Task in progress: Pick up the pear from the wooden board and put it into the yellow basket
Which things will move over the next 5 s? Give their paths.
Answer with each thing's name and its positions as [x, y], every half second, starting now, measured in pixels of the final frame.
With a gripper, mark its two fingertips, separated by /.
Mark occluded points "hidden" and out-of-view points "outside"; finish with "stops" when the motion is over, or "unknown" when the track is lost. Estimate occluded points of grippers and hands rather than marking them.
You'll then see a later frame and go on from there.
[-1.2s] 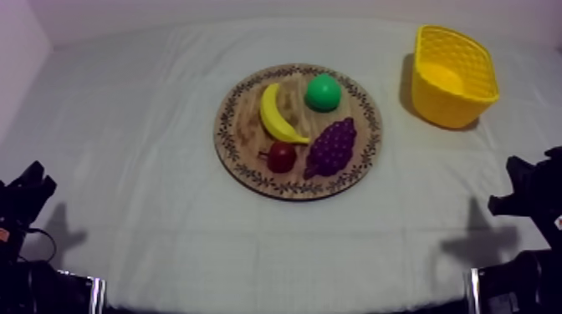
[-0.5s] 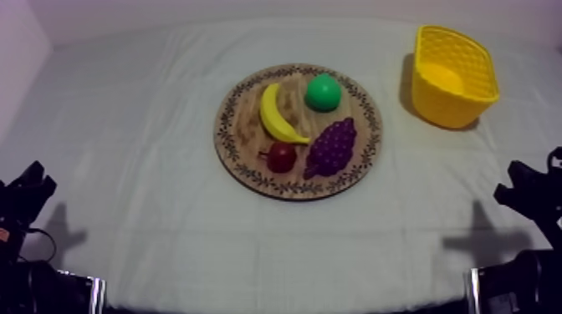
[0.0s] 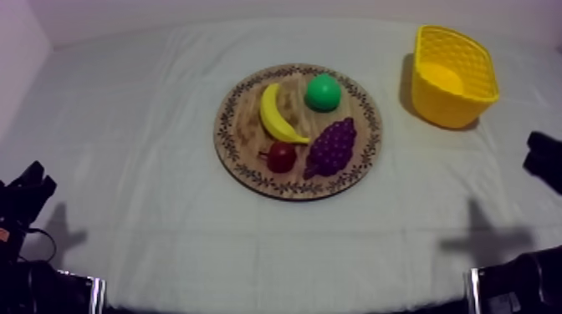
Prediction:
green pear: [323, 93] [323, 93] [323, 93] [323, 93] [323, 93] [323, 93] [323, 93] [323, 93] [331, 91] [341, 88] [388, 80]
robot's right gripper: [535, 135]/[536, 135] [513, 25]/[514, 25] outside/[408, 0] [357, 36]/[363, 36] [340, 56]/[366, 54] [323, 71]/[376, 64] [311, 81]/[362, 73] [305, 88]/[352, 80] [309, 92]/[341, 83] [320, 88]/[353, 78] [387, 41]/[422, 37]

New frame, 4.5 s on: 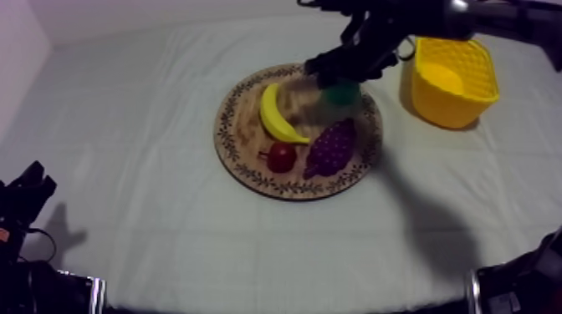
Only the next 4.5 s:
green pear: [341, 88] [388, 80] [435, 72] [457, 68] [449, 75] [449, 80] stops
robot's right gripper: [320, 88]/[353, 78] [387, 41]/[422, 37] [440, 49]/[472, 52] [438, 66]/[467, 70] [422, 68]/[457, 73] [454, 55]/[463, 56] [483, 69]/[483, 69] [505, 144]/[505, 144] [506, 169]/[507, 169] [506, 160]/[506, 160]

